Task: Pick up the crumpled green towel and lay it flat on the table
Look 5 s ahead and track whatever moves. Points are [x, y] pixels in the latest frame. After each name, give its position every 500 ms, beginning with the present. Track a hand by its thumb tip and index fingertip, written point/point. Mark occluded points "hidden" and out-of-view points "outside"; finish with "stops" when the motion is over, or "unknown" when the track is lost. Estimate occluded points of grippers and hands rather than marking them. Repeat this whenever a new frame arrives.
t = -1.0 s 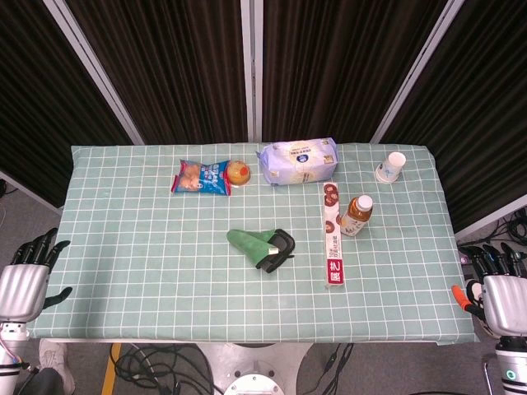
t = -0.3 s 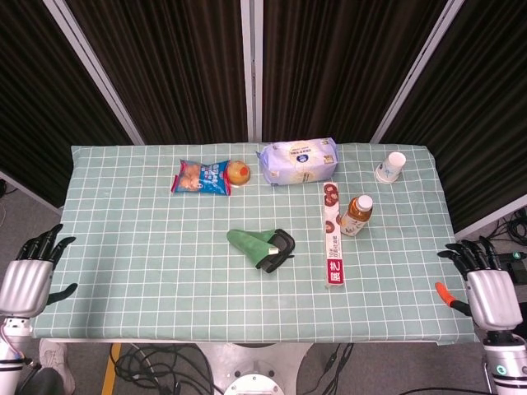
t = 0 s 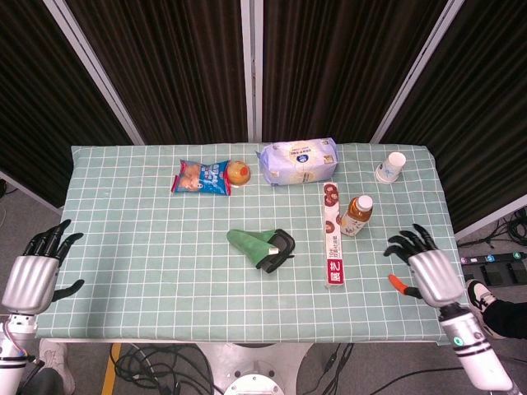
green towel: [262, 249] [262, 249] [257, 251] [256, 251] [256, 250] [251, 243] [238, 230] [230, 225] [222, 221] stops
left robot hand: [83, 281]/[82, 235] [92, 281]/[92, 235] [105, 279]/[107, 233] [106, 282]/[107, 235] [107, 280]/[107, 233] [128, 268]/[128, 223] [159, 257]/[159, 216] [192, 255]/[187, 222] [203, 255]/[198, 227] [200, 251]/[193, 232] [205, 255]/[199, 235]
right robot hand: [390, 276]/[385, 254] [308, 259]/[298, 242] [276, 256]/[268, 239] [274, 262]/[267, 239] [269, 254]/[259, 240] [255, 232]/[246, 221] [238, 207]/[229, 192] [231, 198]/[223, 182] [221, 195]/[214, 179] [224, 197]/[218, 181] [226, 197]/[221, 182]

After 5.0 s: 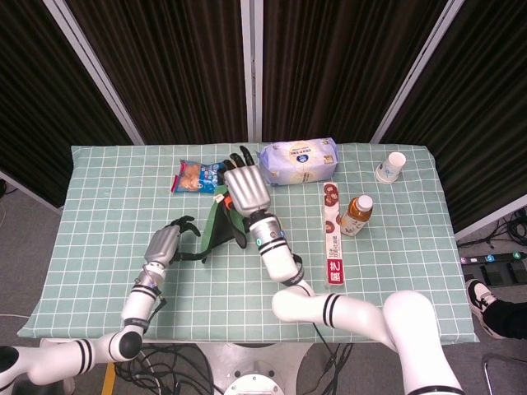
green towel: [224, 221] [222, 223] [226, 226] [229, 217] [223, 181] [222, 206] [227, 237] [233, 249] [239, 257] [242, 262] [243, 269]
left robot hand: [206, 255]/[199, 235] [201, 255]/[199, 235] [191, 249]/[194, 236] [180, 232]/[184, 222] [170, 189]/[173, 180] [167, 222]/[171, 213] [169, 268]/[175, 258] [175, 289]/[180, 279] [190, 303]/[198, 265] [170, 274]/[172, 231] [112, 251]/[106, 208]
right robot hand: [226, 197]/[221, 182] [223, 200]/[217, 184] [241, 207]/[235, 191] [265, 208]/[259, 193] [268, 188]/[262, 174] [273, 222]/[267, 209] [285, 256]/[277, 245] [294, 271]/[284, 260] [287, 292]/[276, 254] [297, 282]/[288, 237] [337, 268]/[328, 235]

